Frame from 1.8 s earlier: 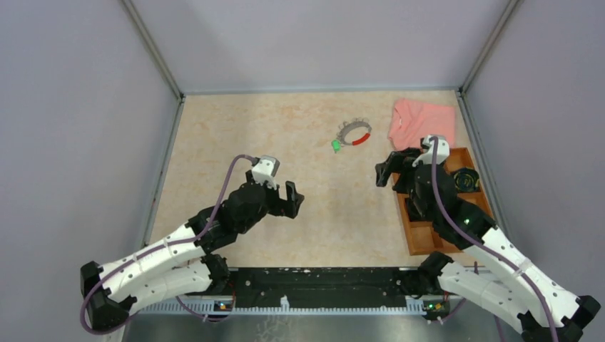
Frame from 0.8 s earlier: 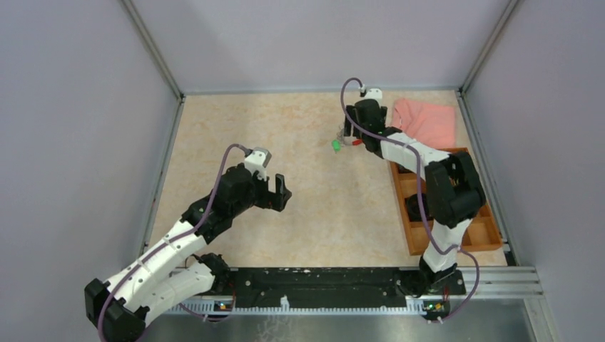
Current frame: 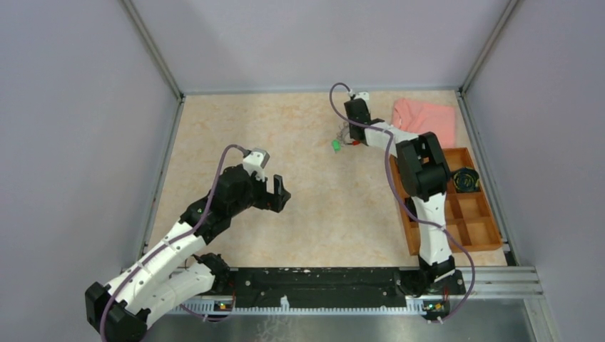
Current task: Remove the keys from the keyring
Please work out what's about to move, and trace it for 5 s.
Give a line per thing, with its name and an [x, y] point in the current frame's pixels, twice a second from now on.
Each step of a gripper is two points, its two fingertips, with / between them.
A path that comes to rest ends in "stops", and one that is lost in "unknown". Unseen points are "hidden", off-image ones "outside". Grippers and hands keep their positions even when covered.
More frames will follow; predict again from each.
large metal keyring with red handle: [354, 132] [323, 185] [307, 207] [305, 208] [303, 207] [299, 206] [296, 204] [293, 206] [294, 208] [297, 211] [298, 211]
key with green tag: [337, 145] hidden hidden [318, 189] [316, 190] [312, 193] stops
robot's left gripper: [265, 187]/[289, 194] [266, 186]/[289, 194] [262, 202]/[284, 202] [273, 211]/[293, 210] [285, 209]/[296, 208] [290, 206]/[292, 206] [289, 207]/[291, 207] [281, 206]/[291, 205] [267, 207]/[285, 202] [277, 218]/[290, 208] [282, 222]/[288, 208]
robot's right gripper: [357, 134]/[363, 133] [325, 177]/[333, 174] [315, 180]/[331, 175] [314, 210]/[329, 207] [311, 212]/[321, 213] [308, 210]/[315, 212] [299, 207]/[302, 208] [300, 210]/[300, 210] [303, 209]/[303, 209] [307, 213]/[307, 213] [308, 216]/[308, 216]

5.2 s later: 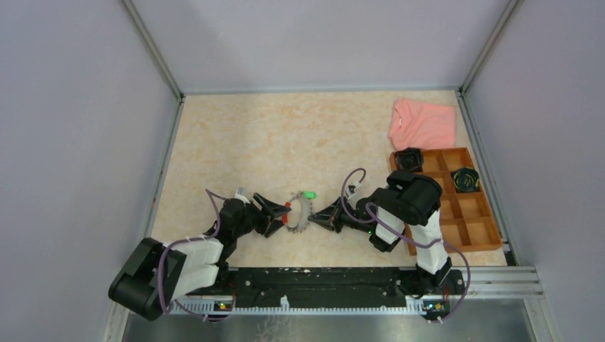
large metal keyring with red handle: [299, 212] [299, 212] [301, 211] [303, 206] [298, 175] [299, 192] [303, 202] stops
key with green tag: [310, 195] [311, 195] [317, 196] [321, 198] [306, 173] [320, 186] [336, 204] [334, 212] [318, 224] [322, 222] [325, 219]
robot's left gripper: [284, 221]/[290, 208] [288, 217]/[292, 208] [291, 213]/[293, 207] [297, 204]/[297, 204] [293, 172]/[293, 172] [295, 189]/[295, 189] [299, 202]/[299, 202] stops
robot's right gripper: [308, 216]/[309, 217] [308, 217]/[308, 218] [308, 218]/[308, 219] [310, 217]/[311, 218] [322, 195]/[335, 192] [329, 207]/[344, 187] [321, 245]/[331, 217] [322, 231]/[334, 209] [319, 223]/[327, 209] [318, 224]/[325, 210] [320, 225]/[334, 203]

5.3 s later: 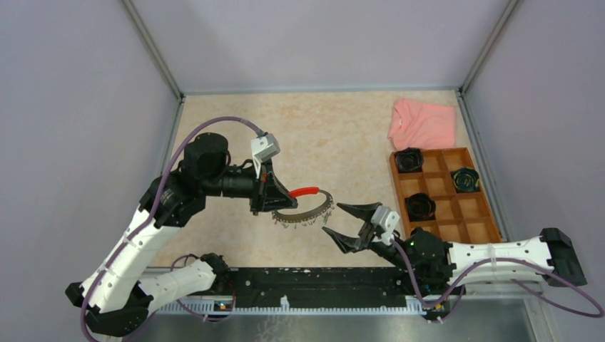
robot's right gripper: [323, 225]/[336, 204] [322, 224]/[331, 210] [320, 221]/[328, 208] [318, 219]/[325, 209] [319, 217]/[325, 207] [323, 210]/[323, 209] [320, 214]/[321, 213] [326, 218]/[326, 218] [326, 220]/[326, 220] [326, 214]/[326, 214] [327, 213]/[328, 212]

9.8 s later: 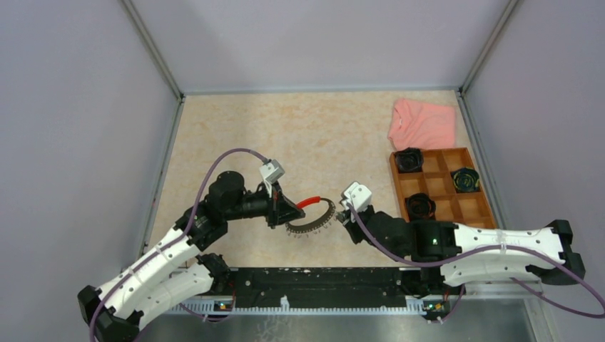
large metal keyring with red handle: [310, 215] [314, 227] [321, 244] [316, 248] [315, 248] [317, 248] [319, 247] [321, 246] stops
robot's left gripper: [304, 212]/[304, 212] [308, 223]/[308, 223] [295, 232]/[302, 236] [300, 227]/[303, 231] [310, 241]/[312, 246] [316, 236]/[317, 240] [318, 240]/[318, 243] [321, 242]/[322, 245] [322, 242]/[323, 245] [323, 241]/[324, 244] [321, 236]/[322, 241]
robot's right gripper: [338, 214]/[338, 213] [340, 226]/[341, 226] [330, 237]/[331, 236] stops

